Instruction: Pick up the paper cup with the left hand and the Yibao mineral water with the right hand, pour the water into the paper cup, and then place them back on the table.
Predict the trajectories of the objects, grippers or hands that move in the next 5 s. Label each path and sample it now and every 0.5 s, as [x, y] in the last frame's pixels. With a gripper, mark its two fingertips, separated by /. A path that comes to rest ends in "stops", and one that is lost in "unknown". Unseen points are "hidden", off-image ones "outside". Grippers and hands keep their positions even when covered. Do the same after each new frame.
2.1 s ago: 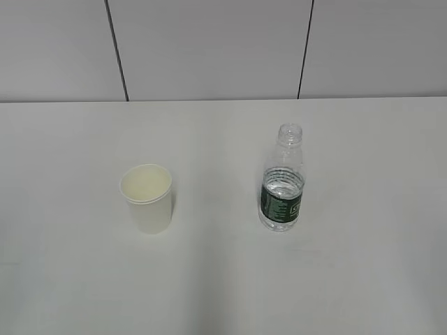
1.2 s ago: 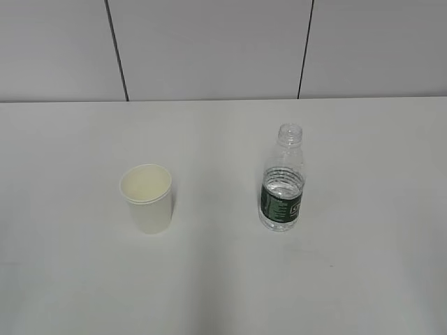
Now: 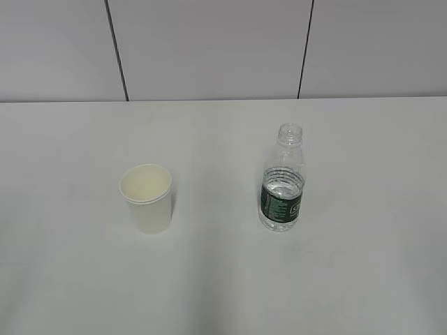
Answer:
robot's left gripper: outside outside outside outside outside outside outside outside/[14, 173] outside/[38, 185] [14, 184]/[55, 194] [18, 190]/[57, 201]

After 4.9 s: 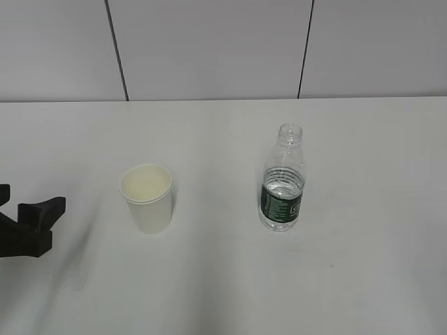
robot's left gripper: [19, 189]/[59, 200] [10, 199]/[49, 210] [43, 234]/[76, 248] [49, 249]/[79, 263] [78, 225]/[106, 242] [97, 203]/[126, 225] [114, 200]/[141, 222] [117, 185]/[145, 206] [129, 196]/[155, 218] [137, 183]/[162, 204] [140, 191]/[165, 212]

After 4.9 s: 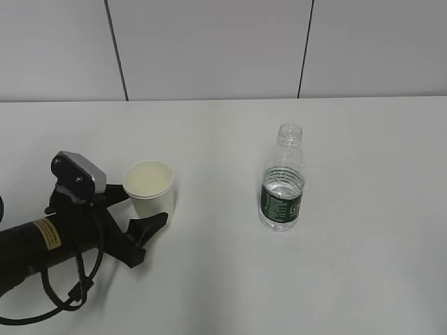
white paper cup: [150, 194] [150, 194] [151, 195] [153, 196] [155, 198] [155, 197] [159, 202] [176, 221] [185, 239] [187, 251] [193, 242]
robot's left gripper: [139, 194]/[163, 215] [147, 187]/[170, 208] [148, 188]/[170, 208] [152, 191]/[169, 207] [155, 193]/[171, 209] [154, 192]/[171, 209] [160, 197]/[176, 215] [182, 221]/[191, 247] [189, 232]/[195, 260] [191, 242]/[196, 272] [197, 230]/[201, 260]

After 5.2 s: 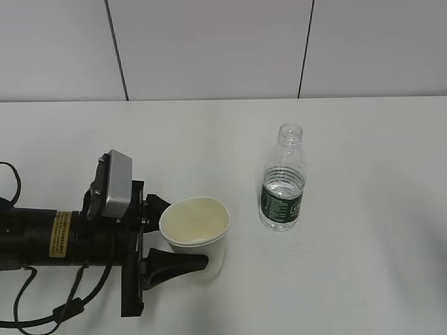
robot's left gripper: [200, 228]/[204, 260] [202, 237]/[203, 270] [202, 236]/[203, 269] [202, 234]/[204, 266] [201, 228]/[204, 259] stops
robot's right gripper: outside [443, 183]/outside [400, 182]/[441, 158] [390, 190]/[427, 163] [389, 188]/[427, 161] [389, 188]/[426, 161] [389, 188]/[426, 161] [389, 188]/[426, 161] [388, 210]/[424, 183] [403, 207]/[441, 184] [401, 172]/[444, 150]

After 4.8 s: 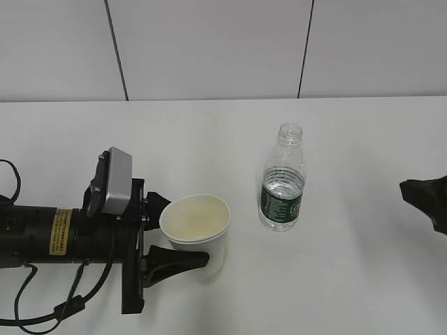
robot's right gripper: [410, 190]/outside [393, 175]/[439, 155] [371, 179]/[412, 157] [343, 204]/[379, 182] [319, 213]/[351, 192] [311, 239]/[341, 216] [311, 238]/[341, 216] [311, 238]/[341, 216] [307, 227]/[337, 205] [296, 229]/[325, 210] [287, 222]/[315, 203]

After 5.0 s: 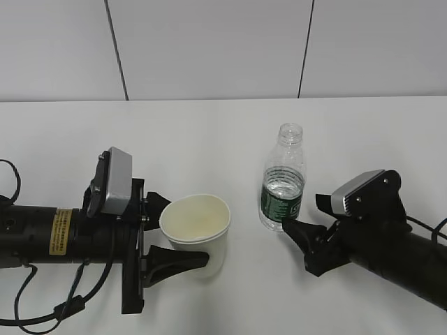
white paper cup: [196, 236] [196, 236] [196, 236] [196, 236] [196, 236] [196, 234] [196, 233] [198, 234] [205, 241] [212, 248] [232, 241]
clear water bottle with green label: [283, 180] [283, 180] [283, 180] [283, 180] [283, 180] [283, 179] [284, 179] [285, 180] [289, 185] [294, 189] [294, 184]
robot's left gripper: [201, 226]/[205, 257] [201, 226]/[205, 257] [201, 226]/[204, 256] [201, 227]/[204, 255] [201, 228]/[204, 254] [201, 224]/[204, 250] [201, 224]/[204, 249] [201, 224]/[204, 249] [201, 224]/[204, 249] [211, 235]/[214, 262] [244, 233]/[248, 261]
robot's right gripper: [287, 222]/[315, 203] [286, 225]/[313, 206] [283, 228]/[310, 208] [277, 213]/[304, 194] [270, 203]/[295, 184] [263, 206]/[288, 188] [262, 209]/[287, 191] [264, 208]/[286, 192] [267, 207]/[285, 194] [276, 219]/[294, 202] [277, 208]/[295, 191]

